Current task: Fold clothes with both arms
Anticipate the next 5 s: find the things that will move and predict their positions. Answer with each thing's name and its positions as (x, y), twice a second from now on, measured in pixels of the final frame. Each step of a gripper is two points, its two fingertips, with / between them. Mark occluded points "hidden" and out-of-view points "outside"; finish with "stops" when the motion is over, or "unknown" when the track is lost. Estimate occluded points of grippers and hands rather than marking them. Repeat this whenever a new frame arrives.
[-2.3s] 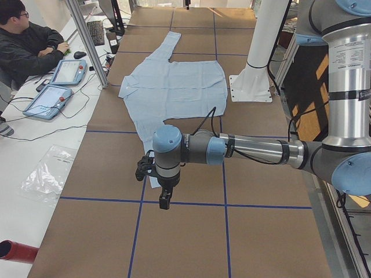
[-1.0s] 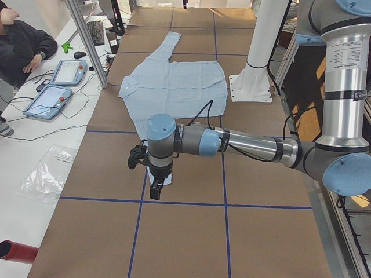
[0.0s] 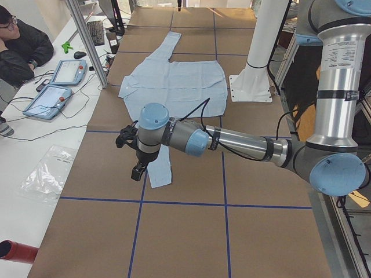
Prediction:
robot's right gripper: (180, 11)/(180, 7) (180, 17)/(179, 13) (179, 24)/(178, 20) (176, 30)/(176, 26) (177, 33)/(176, 28) (178, 34)/(177, 31) stops

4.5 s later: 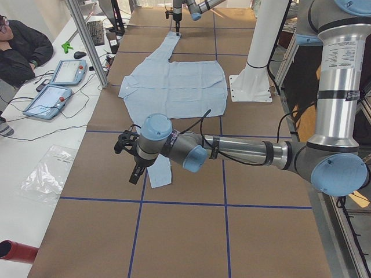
robot's left gripper: (134, 180)/(145, 162) (134, 180)/(145, 162) (134, 180)/(145, 162) (134, 180)/(145, 162) (134, 180)/(145, 162) (135, 181)/(145, 162) (135, 182)/(145, 163) (136, 184)/(146, 165) (140, 187)/(149, 168) (140, 187)/(149, 168) (139, 185)/(147, 166)
robot's right gripper: (178, 36)/(178, 33) (179, 36)/(179, 33) (179, 36)/(179, 33) (178, 33)/(178, 33) (176, 31)/(176, 30) (171, 29)/(171, 28) (163, 36)/(163, 36) (156, 62)/(156, 62) (156, 77)/(156, 76) (158, 86)/(158, 85) (158, 90)/(157, 85)

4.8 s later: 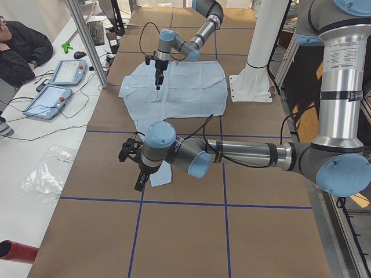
robot's left gripper: (140, 187)/(149, 168) (141, 182)/(147, 163) (156, 177)/(159, 159) (163, 176)/(162, 160) (166, 183)/(165, 169) (169, 184)/(168, 172) (170, 185)/(169, 174) (170, 184)/(169, 175) (170, 184)/(169, 176) (170, 184)/(169, 176) (169, 181)/(169, 179)
robot's right gripper: (158, 90)/(157, 86) (159, 87)/(158, 81) (165, 71)/(165, 64) (171, 61)/(171, 54) stops

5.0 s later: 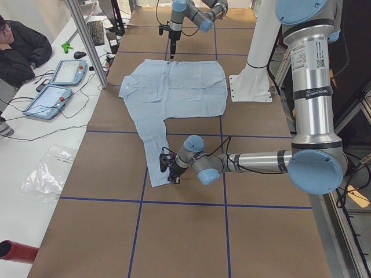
light blue shirt: (169, 98) (170, 97) (170, 95) (171, 93) (172, 91) stops
robot's left gripper: (169, 181)/(169, 179) (168, 174)/(168, 173) (162, 151)/(162, 151) (146, 116)/(146, 116) (146, 79)/(146, 79) (160, 63)/(160, 62) (167, 65)/(167, 65) (168, 62)/(168, 60) (170, 69)/(168, 58) (175, 76)/(173, 63) (183, 86)/(181, 73)
robot's right gripper: (172, 59)/(172, 53) (171, 58)/(171, 52) (171, 53)/(171, 47) (172, 47)/(172, 41) (173, 41)/(172, 35) (173, 40)/(172, 34) (173, 41)/(172, 35) (173, 41)/(172, 35) (174, 41)/(173, 35) (179, 40)/(179, 35) (191, 53)/(191, 48)

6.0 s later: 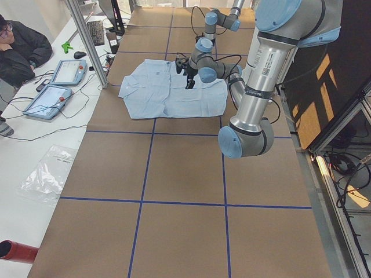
robot's left gripper: (186, 89)/(184, 76) (186, 88)/(185, 76) (186, 88)/(184, 76) (186, 88)/(185, 76) (186, 88)/(185, 76) (186, 88)/(185, 76) (186, 88)/(185, 77) (198, 101)/(196, 90) (216, 113)/(213, 104) (219, 115)/(216, 108) (220, 116)/(217, 109)
robot's right gripper: (209, 64)/(208, 57) (212, 65)/(212, 59) (213, 65)/(213, 61) (214, 64)/(214, 61) (214, 64)/(214, 62) (214, 64)/(214, 62) (214, 62)/(214, 62) (210, 61)/(210, 61) stops

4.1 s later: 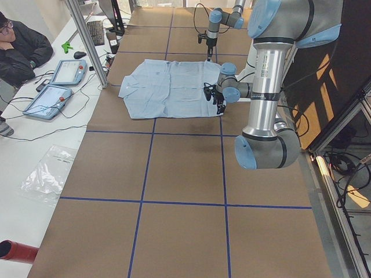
light blue shirt: (173, 90) (173, 90) (173, 90) (173, 90) (173, 90) (173, 90) (173, 90) (171, 89) (169, 89) (168, 88) (166, 88)
robot's left gripper: (218, 114)/(214, 105) (220, 115)/(217, 108) (220, 116)/(217, 109) (220, 117)/(218, 111) (220, 117)/(218, 112) (220, 116)/(219, 113) (220, 114)/(219, 113) (218, 110)/(218, 110) (210, 106)/(210, 106) (207, 107)/(207, 107) (207, 106)/(207, 106)
robot's right gripper: (209, 61)/(209, 61) (209, 62)/(209, 62) (209, 62)/(209, 62) (209, 62)/(209, 62) (209, 62)/(209, 62) (209, 62)/(209, 62) (209, 61)/(209, 61) (207, 58)/(207, 58) (201, 52)/(201, 52) (199, 49)/(199, 49) (197, 46)/(197, 46)

